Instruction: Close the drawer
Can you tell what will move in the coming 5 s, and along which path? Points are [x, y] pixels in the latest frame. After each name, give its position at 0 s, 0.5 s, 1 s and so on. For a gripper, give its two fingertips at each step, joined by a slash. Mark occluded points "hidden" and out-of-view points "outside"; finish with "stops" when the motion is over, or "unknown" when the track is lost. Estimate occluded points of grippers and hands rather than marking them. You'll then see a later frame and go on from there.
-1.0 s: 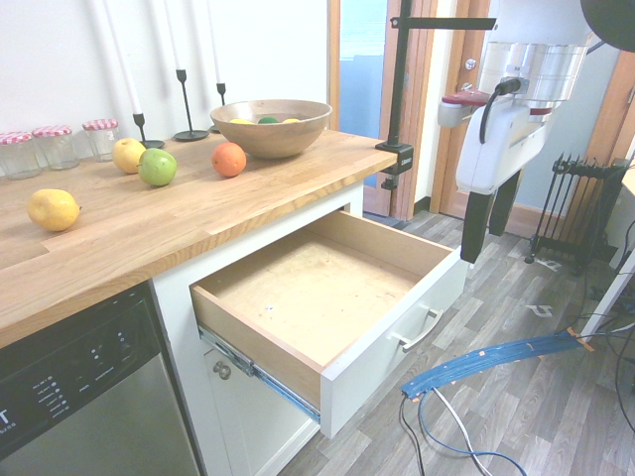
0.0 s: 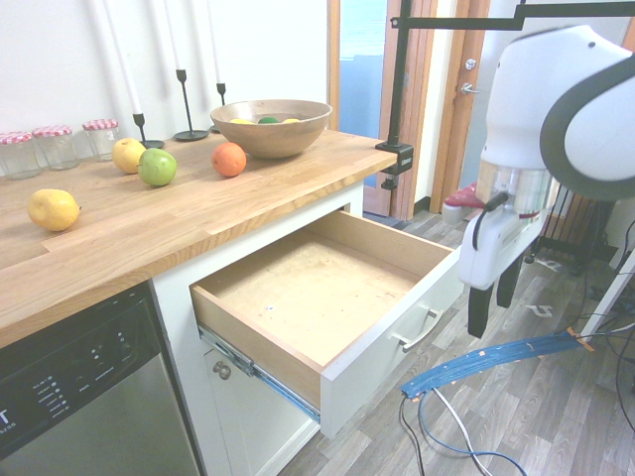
white-fronted wooden drawer: [319, 303] [319, 303] [319, 303] [319, 303] [319, 303] [319, 303] [319, 303] [314, 300] [299, 293] [283, 285] [272, 279]
gripper: [501, 296]/[479, 321] [498, 339]/[478, 366] [482, 347]/[463, 372] [472, 346]/[454, 373] [467, 351]/[453, 371] [462, 354]/[453, 368] [452, 356]/[452, 357] [433, 341]/[433, 341] [407, 325]/[407, 325] [373, 304]/[373, 304] [344, 292]/[344, 292]

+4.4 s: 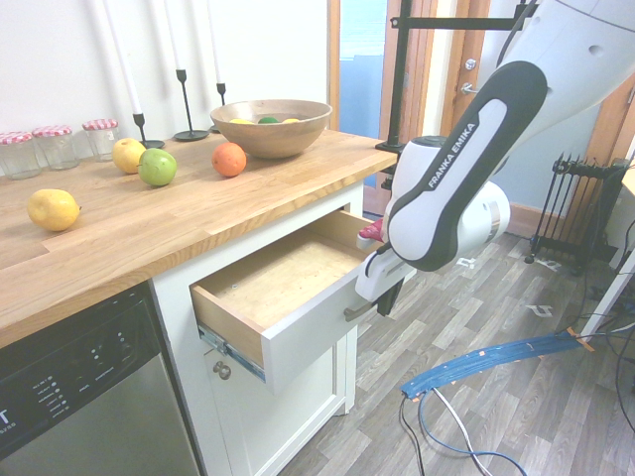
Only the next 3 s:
white-fronted wooden drawer: [285, 286] [274, 280] [264, 275] [253, 270] [248, 267] stops
gripper: [380, 307]/[380, 307] [348, 293]/[348, 293] [331, 283]/[331, 283] [328, 274]/[328, 274] [324, 270]/[324, 270] [322, 280]/[322, 280] [358, 293]/[358, 293]

